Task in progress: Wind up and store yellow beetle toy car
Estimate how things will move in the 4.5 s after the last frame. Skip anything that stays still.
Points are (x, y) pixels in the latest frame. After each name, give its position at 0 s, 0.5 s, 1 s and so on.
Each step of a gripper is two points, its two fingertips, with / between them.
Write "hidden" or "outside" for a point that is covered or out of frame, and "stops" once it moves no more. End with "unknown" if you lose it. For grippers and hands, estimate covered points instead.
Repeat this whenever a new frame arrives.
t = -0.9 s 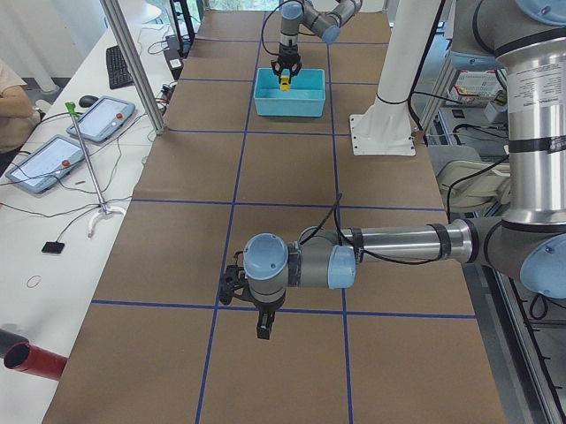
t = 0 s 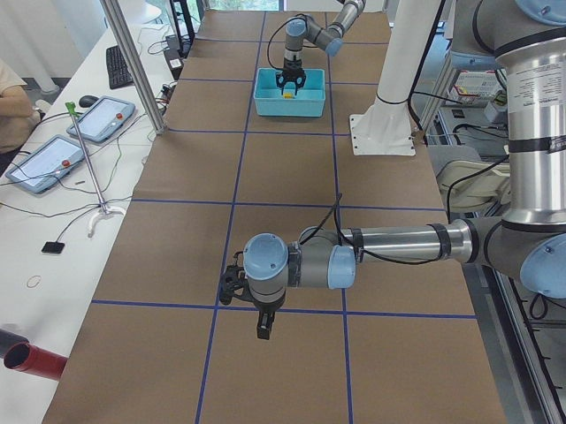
robot's right gripper: (294, 97)/(283, 96) (296, 89)/(278, 87) (268, 45)/(255, 39) (257, 16)/(254, 8) (267, 16)/(267, 9) stops

